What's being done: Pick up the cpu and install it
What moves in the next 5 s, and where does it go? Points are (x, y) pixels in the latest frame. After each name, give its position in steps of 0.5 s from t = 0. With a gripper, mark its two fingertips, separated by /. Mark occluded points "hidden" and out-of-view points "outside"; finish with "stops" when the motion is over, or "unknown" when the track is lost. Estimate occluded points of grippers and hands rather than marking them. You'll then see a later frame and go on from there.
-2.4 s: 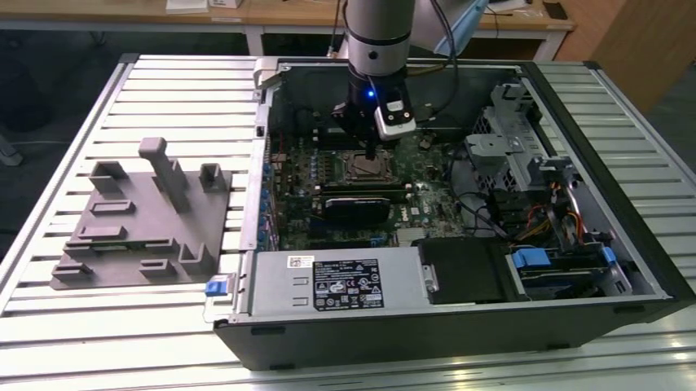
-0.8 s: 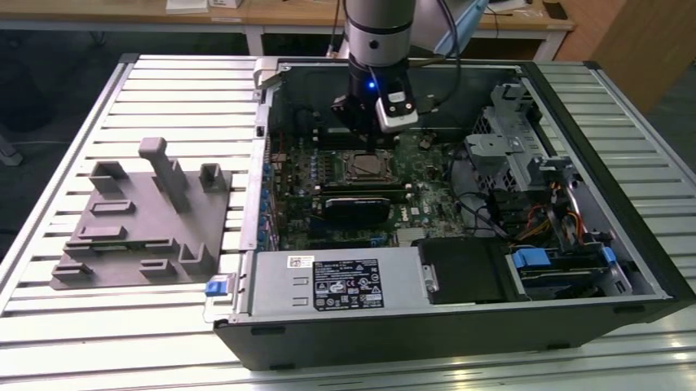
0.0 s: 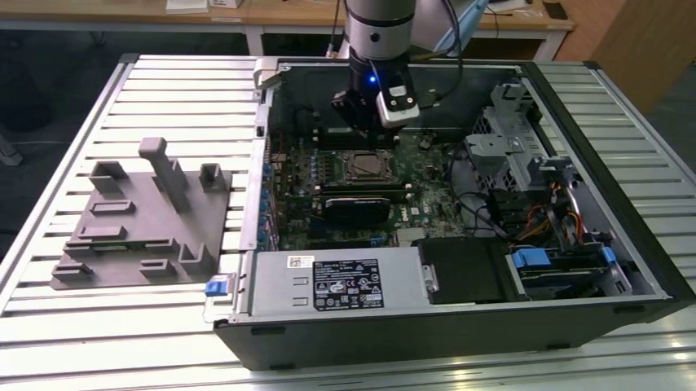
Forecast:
gripper: (373, 152)/(373, 152) (373, 155)/(373, 155) (374, 159)/(374, 159) (375, 163)/(374, 163) (375, 167)/(375, 166) (375, 169)/(375, 169) (375, 171)/(374, 171) (374, 172)/(374, 172) (372, 174)/(372, 174) (366, 177)/(365, 177) (363, 180)/(363, 180)

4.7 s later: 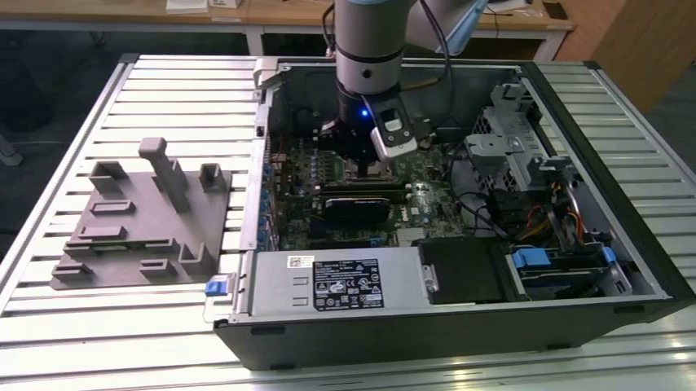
gripper: (364, 178)/(364, 178) (363, 180)/(363, 180) (362, 180)/(362, 180) (361, 183)/(360, 183) (357, 184)/(356, 184) (353, 183)/(353, 182) (351, 183)/(350, 183) stops

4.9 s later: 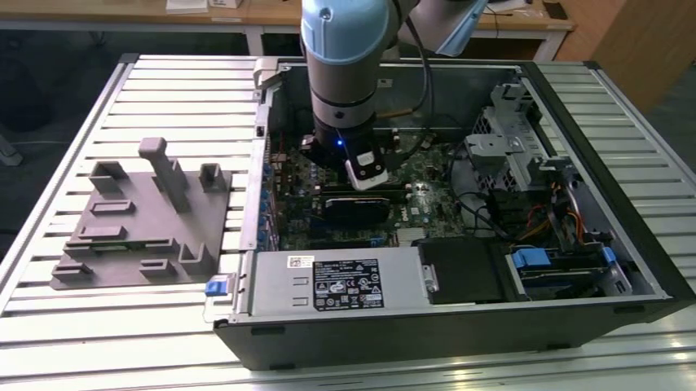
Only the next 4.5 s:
gripper: (345, 182)/(345, 182) (345, 182)/(345, 182) (346, 180)/(345, 180) (346, 173)/(346, 173) (346, 165)/(346, 165) (347, 161)/(346, 161) (351, 161)/(351, 161) (355, 162)/(355, 162) (359, 163)/(359, 163) (360, 165)/(360, 165)

